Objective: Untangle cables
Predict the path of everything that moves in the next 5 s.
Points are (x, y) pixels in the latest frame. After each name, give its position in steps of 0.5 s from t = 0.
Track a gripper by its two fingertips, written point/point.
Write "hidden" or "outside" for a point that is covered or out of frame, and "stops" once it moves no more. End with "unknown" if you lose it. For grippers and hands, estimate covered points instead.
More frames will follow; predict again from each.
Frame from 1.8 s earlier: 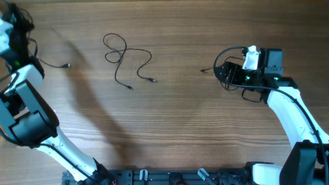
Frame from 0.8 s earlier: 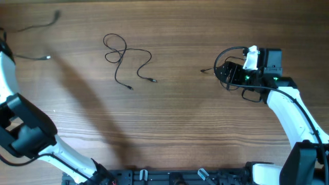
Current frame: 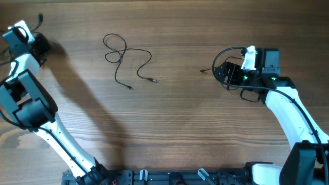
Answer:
thick black cable: (21, 45) (26, 46) stops
thin black cable: (125, 59) (125, 59) (125, 59) (125, 59) (123, 58) (120, 61) (112, 60) (98, 52) (83, 44) stops
robot's left gripper: (35, 44)/(47, 38) (52, 43)/(55, 18) (110, 52)/(130, 39) (119, 53)/(124, 48) (104, 55)/(111, 40) (117, 54)/(119, 51) (83, 26)/(83, 26) (75, 33)/(86, 31) (71, 26)/(94, 16) (170, 37)/(194, 37) (228, 72)/(249, 84)
robot's right gripper: (216, 70)/(236, 76) (216, 70)/(237, 75) (216, 71)/(237, 75) (216, 73)/(236, 77) (215, 72)/(236, 76) (215, 73)/(236, 77) (215, 73)/(235, 78) (215, 72)/(235, 78) (226, 56)/(248, 64) (265, 80)/(283, 101) (288, 85)/(304, 108)

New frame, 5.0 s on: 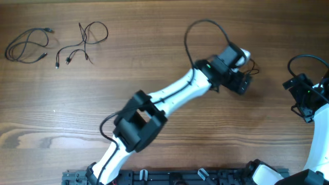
long looped thin black cable: (232, 70) (221, 60) (152, 77) (70, 91) (44, 106) (40, 113) stops
robot's left gripper: (228, 72)/(249, 84) (226, 78)/(226, 78) (156, 66)/(156, 66) (58, 74)/(58, 74) (28, 98)/(28, 98) (34, 93)/(34, 67) (99, 62)/(117, 46) (69, 74)/(97, 62) (72, 104)/(100, 91) (61, 130)/(92, 123) (63, 157)/(93, 146)
robot's right gripper: (288, 85)/(304, 108) (286, 85)/(302, 108) (287, 84)/(302, 107) (287, 83)/(302, 106) (286, 83)/(301, 106) (283, 81)/(297, 104) (276, 82)/(293, 102) (289, 79)/(321, 89) outside (310, 33)/outside (270, 94)/(325, 62)

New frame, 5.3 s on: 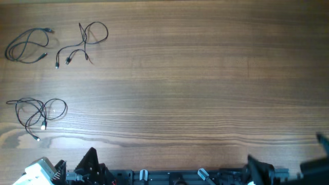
robot's left gripper: (65, 159)/(94, 147) (64, 169)/(94, 160) (65, 183)/(95, 178) (67, 182)/(98, 182) outside outside outside outside outside (73, 173)/(103, 172) (100, 102)/(127, 109)
robot's right gripper: (251, 152)/(317, 132) outside outside (250, 169)/(312, 175) (248, 77)/(286, 64) (241, 92)/(271, 83) (231, 95)/(259, 87) (230, 97)/(258, 92) stops

